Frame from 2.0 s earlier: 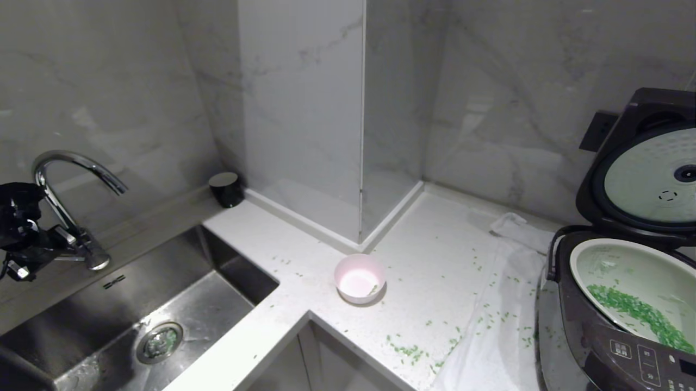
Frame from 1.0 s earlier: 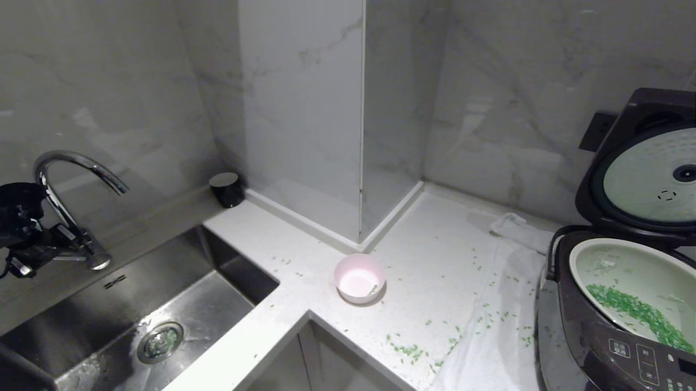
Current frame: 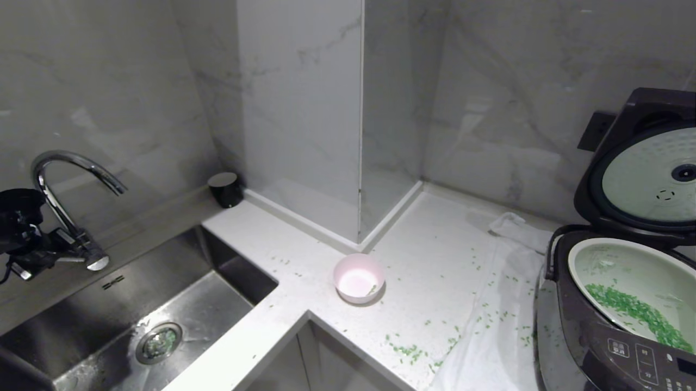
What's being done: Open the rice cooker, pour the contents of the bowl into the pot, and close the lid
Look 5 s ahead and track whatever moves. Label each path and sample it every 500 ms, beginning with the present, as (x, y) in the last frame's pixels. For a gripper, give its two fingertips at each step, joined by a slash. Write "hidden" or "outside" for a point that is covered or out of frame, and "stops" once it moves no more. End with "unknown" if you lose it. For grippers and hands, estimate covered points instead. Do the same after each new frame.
robot's left gripper: (47, 267)/(54, 261) (46, 268)/(54, 262) (47, 269)/(55, 263) (48, 267)/(56, 262) (47, 266)/(55, 261) (48, 264)/(50, 263) (44, 265)/(46, 264) (52, 267)/(54, 266) (110, 261)/(111, 260) (188, 245)/(190, 245) (258, 221)/(288, 217)

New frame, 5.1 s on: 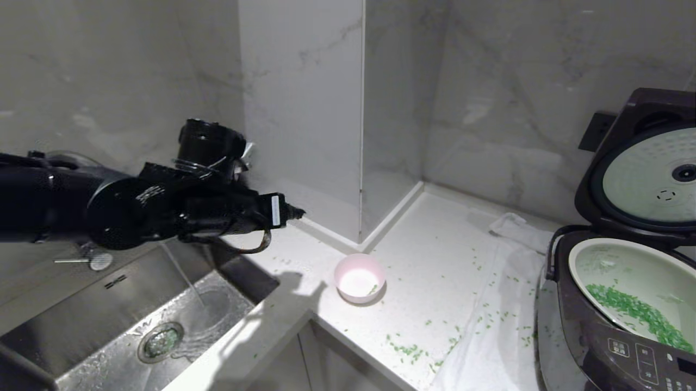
pink bowl: (359, 279) (359, 279) (359, 279) (360, 279) (362, 282) (361, 285) (338, 283) (292, 276) (240, 267) (188, 260) (163, 252)
robot's left gripper: (266, 218)/(298, 214) (306, 235)/(346, 235) (309, 263)/(351, 268) (315, 274)/(356, 280) (327, 281)/(349, 285) (336, 283)/(338, 283) (314, 283)/(316, 283) (273, 282)/(275, 281) (220, 271)/(222, 271) (158, 272)/(160, 271) (138, 264)/(140, 263)

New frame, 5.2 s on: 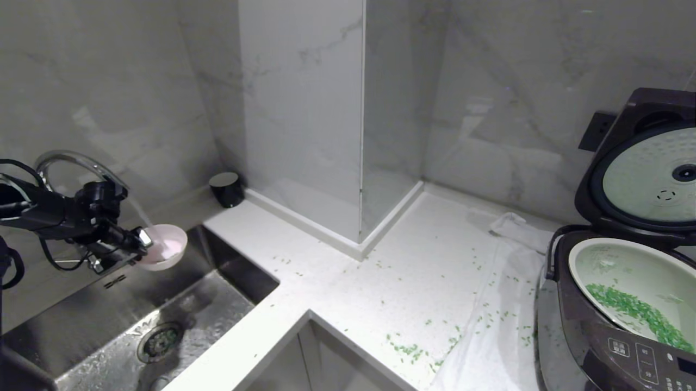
pink bowl: (159, 248) (162, 250) (163, 249) (164, 251) (172, 262) (205, 275) (250, 269) (299, 263) (330, 273) (342, 282) (343, 285)
robot's left gripper: (137, 259)/(139, 258) (139, 262)/(141, 261) (140, 261)/(142, 260) (141, 261)/(143, 260) (147, 275)/(149, 274) (181, 286)/(183, 285) (226, 277)/(228, 276) (278, 266)/(280, 266) (314, 271)/(316, 271) (322, 284)/(324, 284) (308, 279)/(334, 272)

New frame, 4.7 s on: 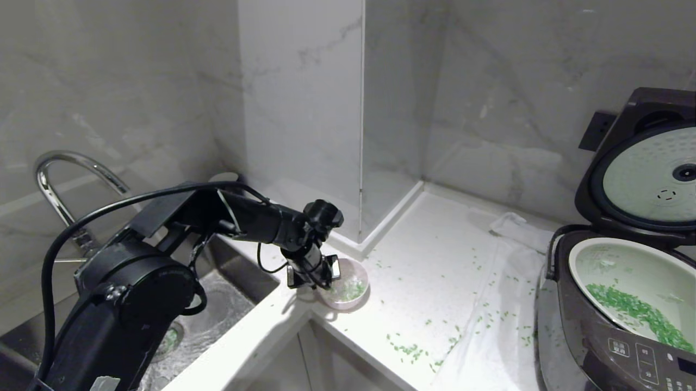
robot's left gripper: (319, 285)/(329, 283) (299, 270)/(330, 261) (224, 259)/(266, 243) (130, 279)/(179, 256) (115, 271)/(123, 267) (90, 261)/(92, 260) (83, 276)/(84, 275) (81, 276)/(83, 275) (71, 274)/(72, 273) (66, 268)/(68, 268) (65, 265)/(67, 264)

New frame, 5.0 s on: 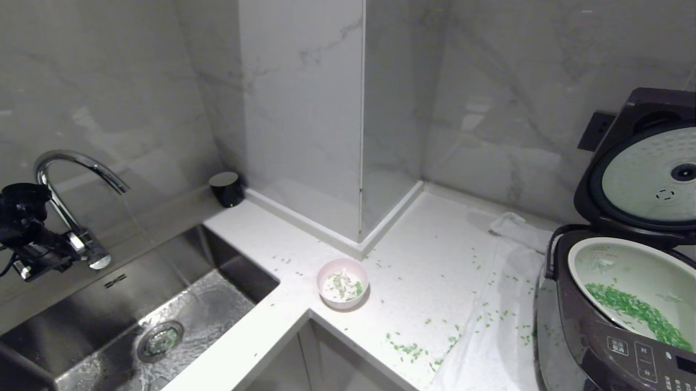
robot's left gripper: (65, 265)/(67, 264) (60, 266)/(62, 265) (60, 264)/(61, 263) (77, 275)/(79, 274) (111, 277)/(112, 276) (160, 274)/(162, 274) (125, 278)/(127, 278) outside outside outside outside

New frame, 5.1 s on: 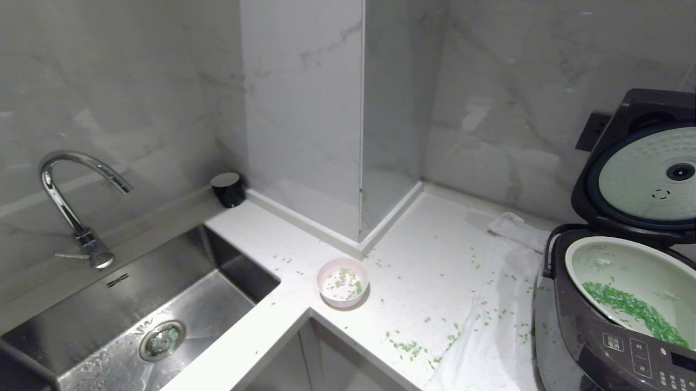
pink bowl: (343, 285) (343, 285) (303, 287) (184, 322) (139, 344) (108, 362) (99, 371) stops
chrome faucet handle: (87, 258) (87, 258) (28, 283) hidden hidden hidden hidden hidden hidden hidden hidden
robot's left gripper: outside outside outside outside outside outside outside outside (77, 355)/(80, 355) outside outside

